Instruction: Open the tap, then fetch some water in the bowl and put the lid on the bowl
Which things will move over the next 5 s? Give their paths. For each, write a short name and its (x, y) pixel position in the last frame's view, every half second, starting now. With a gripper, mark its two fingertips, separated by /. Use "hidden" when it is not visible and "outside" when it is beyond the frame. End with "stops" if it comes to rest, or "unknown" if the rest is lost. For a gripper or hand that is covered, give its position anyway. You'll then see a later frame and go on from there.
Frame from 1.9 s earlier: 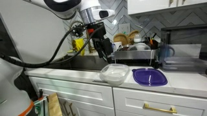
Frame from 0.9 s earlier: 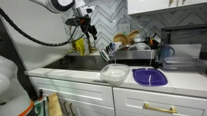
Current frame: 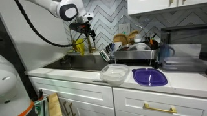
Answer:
gripper: (94, 40)/(88, 37) (94, 42)/(87, 39) (96, 42)/(89, 40) (95, 42)/(89, 39) (96, 42)/(90, 39) (97, 43)/(91, 41) (99, 43)/(93, 42) (100, 44)/(93, 42) (101, 44)/(95, 43) (101, 44)/(95, 42) (99, 42)/(93, 40)

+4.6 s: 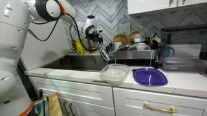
gripper: (100, 44)/(94, 42) (99, 43)/(93, 41) (99, 45)/(93, 43) (100, 45)/(94, 43) (101, 45)/(94, 43) (102, 45)/(96, 44) (102, 44)/(95, 43) (99, 39)/(93, 37) (99, 34)/(91, 33) stops

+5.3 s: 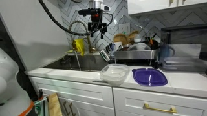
clear plastic bowl: (114, 74) (114, 74) (114, 74) (114, 74) (114, 74) (113, 74) (109, 69) (99, 59) (85, 45) (79, 41) (75, 44)
gripper: (102, 39)/(93, 38) (113, 42)/(99, 40) (115, 43)/(101, 41) (124, 61)/(109, 58) (128, 73)/(114, 68) (128, 77)/(118, 73) (123, 75)/(122, 74) (114, 63)/(113, 63) (98, 44)/(97, 44) (91, 42)/(90, 42) (87, 43)/(86, 43)

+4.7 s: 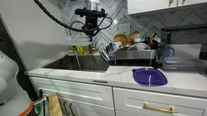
clear plastic bowl: (79, 41) (73, 46) (69, 51) (72, 54) (75, 56) (76, 58) (77, 58) (78, 59) (78, 56) (81, 56) (85, 58)
gripper: (91, 42)/(90, 42) (84, 45)/(83, 45) (79, 52)/(78, 52) (81, 54)/(81, 54) (82, 58)/(81, 58) (84, 59)/(83, 59) (84, 58)/(83, 58) (85, 60)/(84, 60) (87, 56)/(86, 56) (89, 53)/(88, 53) (93, 57)/(93, 57)

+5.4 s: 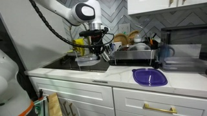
clear plastic bowl: (88, 60) (97, 68) (101, 70) (105, 72) (109, 72) (111, 71) (114, 72) stops
gripper: (99, 60)/(98, 60) (109, 67)/(108, 67) (113, 69)/(113, 69) (118, 71)/(117, 71) (123, 72)/(122, 72) (131, 72)/(123, 72) (140, 71)/(124, 70) (137, 73)/(123, 71) (142, 72)/(128, 66) (152, 88)/(138, 78) (155, 94)/(143, 83)

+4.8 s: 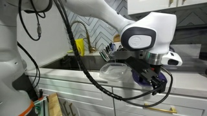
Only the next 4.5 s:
purple plastic lid: (149, 77) (153, 76) (148, 78) (148, 78) (150, 72) (145, 65) (131, 66) (117, 67) (111, 68) (112, 69)
gripper: (154, 94)/(141, 82) (157, 93)/(146, 81) (154, 89)/(150, 84) (156, 88)/(155, 86) (162, 80)/(161, 79) (157, 68)/(156, 67) (136, 62)/(135, 61) (122, 69)/(121, 68) (122, 73)/(121, 72) (124, 72)/(123, 72)

